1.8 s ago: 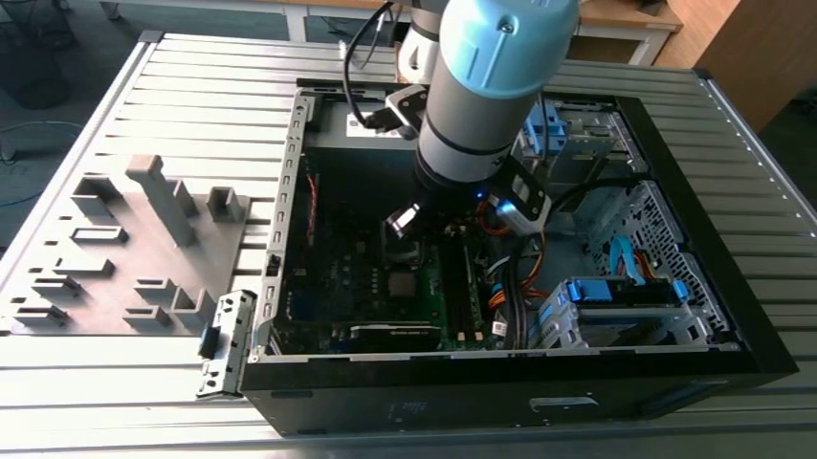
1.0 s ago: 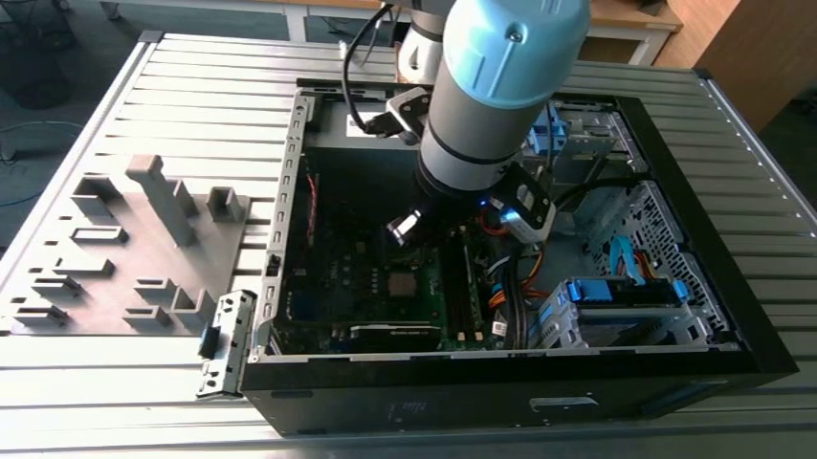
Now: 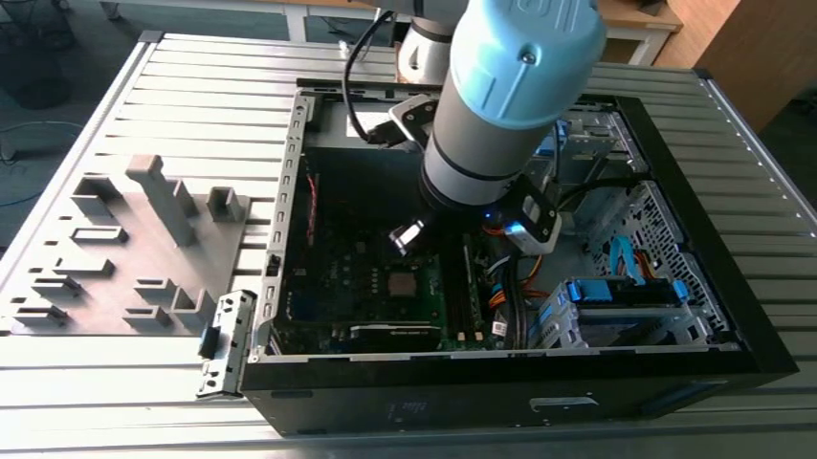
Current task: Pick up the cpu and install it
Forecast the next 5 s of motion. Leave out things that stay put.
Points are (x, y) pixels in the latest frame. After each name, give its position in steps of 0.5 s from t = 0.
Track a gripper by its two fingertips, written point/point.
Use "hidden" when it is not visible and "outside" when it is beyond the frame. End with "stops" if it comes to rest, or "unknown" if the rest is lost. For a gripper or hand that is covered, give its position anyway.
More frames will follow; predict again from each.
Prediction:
metal CPU socket load plate: (401, 250) (401, 255) (401, 261) (401, 268) (402, 280) stops

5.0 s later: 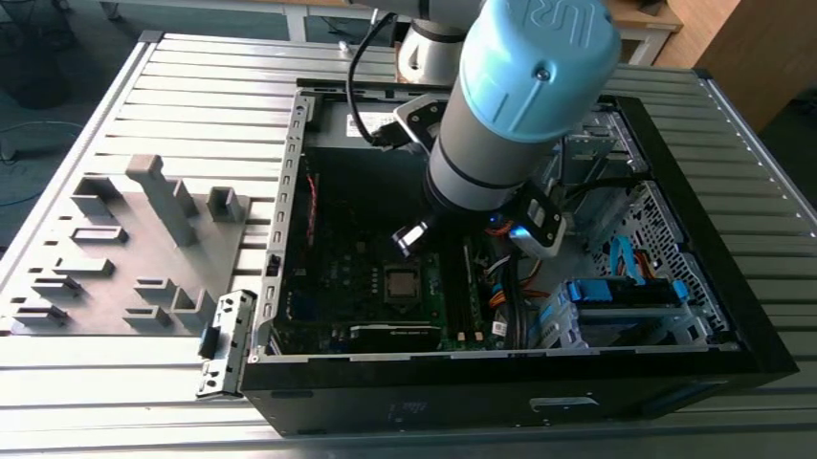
gripper: (437, 247)/(437, 247) (436, 242)/(436, 242) (436, 240)/(436, 240) (436, 240)/(436, 240) (434, 240)/(433, 240) (430, 242)/(430, 243) (425, 244)/(425, 244) (424, 247)/(424, 247) (425, 255)/(425, 255) (424, 263)/(424, 263) (422, 267)/(421, 267)

